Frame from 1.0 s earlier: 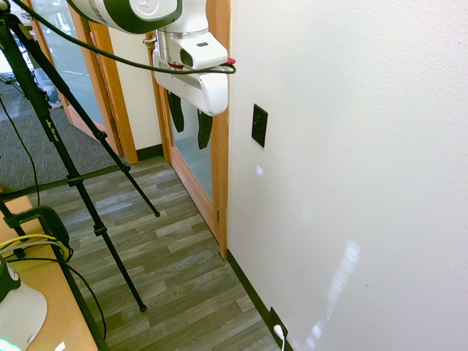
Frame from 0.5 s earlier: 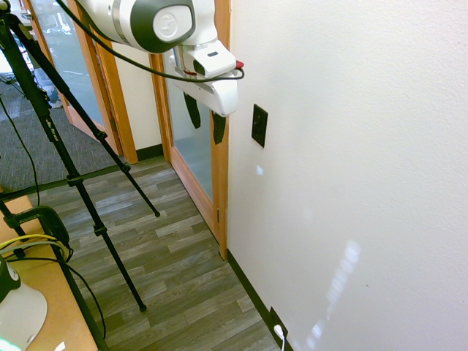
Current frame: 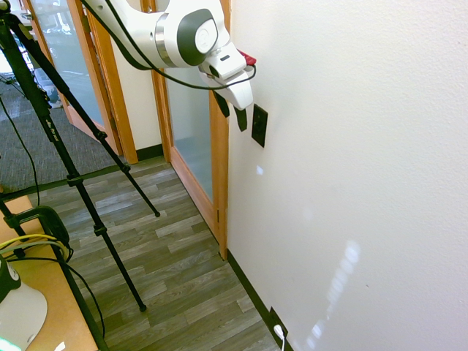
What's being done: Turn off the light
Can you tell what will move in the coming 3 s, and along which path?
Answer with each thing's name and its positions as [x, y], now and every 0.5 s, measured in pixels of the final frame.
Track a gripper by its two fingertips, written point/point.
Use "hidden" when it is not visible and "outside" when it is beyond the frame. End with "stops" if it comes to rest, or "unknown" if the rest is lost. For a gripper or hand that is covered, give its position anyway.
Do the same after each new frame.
gripper: [244, 127]/[229, 116] [254, 127]/[242, 115] [258, 126]/[248, 115] [260, 124]/[255, 119] [256, 121]/[256, 121] [256, 128]/[256, 127] [256, 129]/[256, 128]

